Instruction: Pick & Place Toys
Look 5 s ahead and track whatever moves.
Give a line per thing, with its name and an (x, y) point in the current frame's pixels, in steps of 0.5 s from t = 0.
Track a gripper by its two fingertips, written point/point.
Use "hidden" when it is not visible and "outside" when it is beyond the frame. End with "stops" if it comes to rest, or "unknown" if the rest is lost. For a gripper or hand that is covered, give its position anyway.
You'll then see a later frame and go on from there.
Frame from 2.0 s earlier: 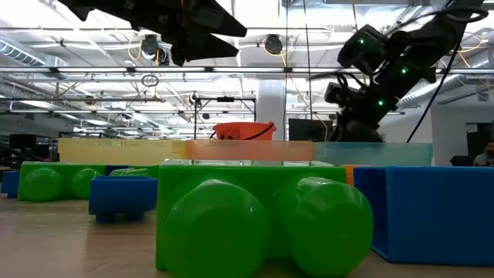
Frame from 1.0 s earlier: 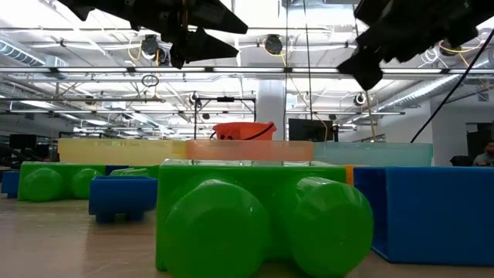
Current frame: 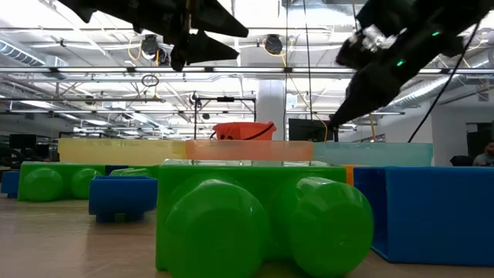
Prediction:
robot's left gripper: (239, 55)/(248, 35) (239, 57)/(247, 39) (238, 59)/(245, 45) (240, 55)/(247, 41) (244, 42)/(251, 23) outside (218, 42)/(214, 18) (134, 63)/(124, 43) (199, 65)/(197, 56) (210, 74)/(210, 66) (211, 76)/(212, 69)
robot's right gripper: (330, 126)/(331, 126) (317, 152)/(317, 151) (310, 108)/(310, 109) (356, 46)/(356, 46) (384, 45)/(384, 45) (406, 15)/(405, 16) (407, 33)/(406, 34) (378, 27)/(377, 27) outside outside/(470, 43) outside

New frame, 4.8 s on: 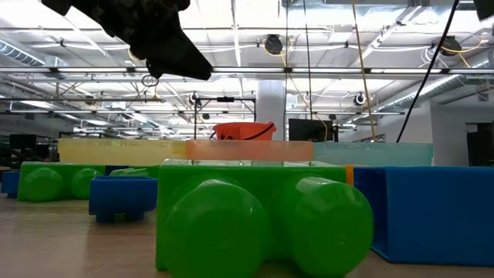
pink foam die: hidden hidden hidden (480, 104) (354, 51) (259, 91) (239, 144) (237, 148) (235, 152) stops
robot's left gripper: (211, 76)/(212, 69) (211, 76)/(212, 69) (211, 76)/(212, 69) (214, 72)/(215, 65) (225, 52)/(226, 44) (216, 8)/outside (202, 24)/(202, 13) (202, 32)/(203, 22) stops
robot's right gripper: outside outside outside outside (369, 12)/(368, 12) (278, 77)/(278, 77) (261, 129)/(261, 129) (268, 138)/(268, 138) (264, 137)/(262, 128) (283, 71)/(284, 70) (357, 53)/(352, 64)

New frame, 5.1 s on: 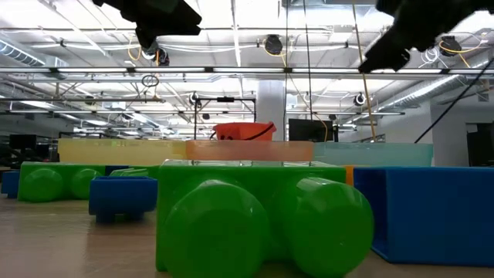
robot's left gripper: (202, 32)/(203, 22) (200, 47)/(203, 33) outside outside outside outside outside outside outside outside outside
robot's right gripper: (368, 56)/(363, 68) (411, 47)/(395, 64) (417, 63)/(399, 79) (434, 32)/(409, 54) (433, 19)/(408, 41) (447, 10)/(416, 33) (447, 10)/(416, 33) (447, 8)/(416, 32) (447, 10)/(416, 34) stops

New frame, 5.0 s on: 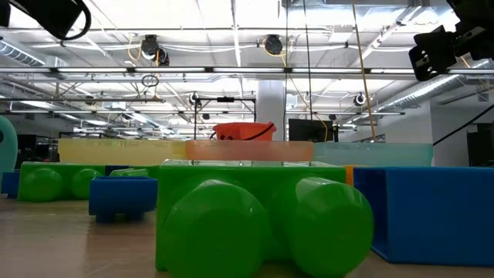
teal foam die: (2, 150) (2, 150) hidden hidden hidden hidden (25, 83) (93, 83) (185, 86) (249, 110) (255, 141)
robot's left gripper: outside outside outside outside outside outside outside/(8, 41) (73, 55)/(82, 53) (181, 66)/(189, 62) (236, 94)/(243, 91) (243, 125)/(249, 123)

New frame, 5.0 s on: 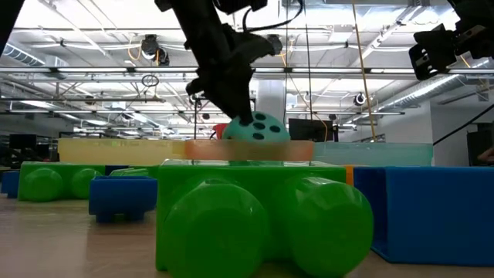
teal foam die: (255, 141) (257, 144) (260, 145) (260, 147) (262, 147) (261, 147) (260, 148) (260, 155) (264, 158) stops
robot's left gripper: (243, 125)/(249, 123) (246, 128)/(253, 128) (247, 117)/(262, 117) (252, 54)/(265, 43) outside (212, 20)/outside (190, 56)/(198, 36) (194, 62)/(202, 43) (184, 18)/outside (182, 15)/outside (182, 15)/outside
robot's right gripper: (447, 11)/(416, 34) (447, 11)/(416, 35) (447, 11)/(416, 35) (447, 11)/(416, 35) (430, 15)/(404, 38) (349, 43)/(340, 62) (275, 110)/(275, 110) (272, 104)/(272, 104) (329, 45)/(326, 48) (399, 127)/(358, 135) (387, 169)/(357, 168)

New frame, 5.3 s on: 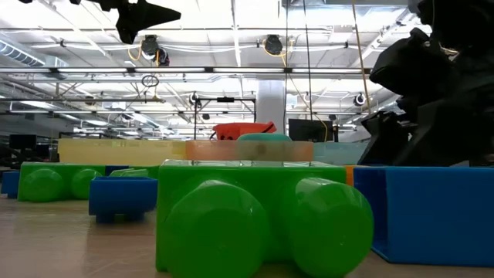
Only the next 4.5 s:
blue toy block: (369, 184) hidden hidden (357, 183) (343, 184) (346, 170) (335, 117) (309, 100) (288, 65) (283, 53)
robot's left gripper: (182, 15)/outside (182, 16)/outside (182, 16)/outside (182, 16)/outside (182, 16)/outside (182, 16)/outside (201, 43)/(207, 7) (247, 65)/(260, 27) (256, 72)/(269, 35) (261, 60)/(274, 21)
robot's right gripper: (379, 172)/(359, 171) (370, 138)/(357, 140) (363, 110)/(328, 119) (363, 174)/(331, 170) (344, 183)/(331, 179) (351, 157)/(337, 157) (335, 107)/(323, 108) (309, 88)/(301, 87) (287, 50)/(286, 45) (286, 46)/(285, 40)

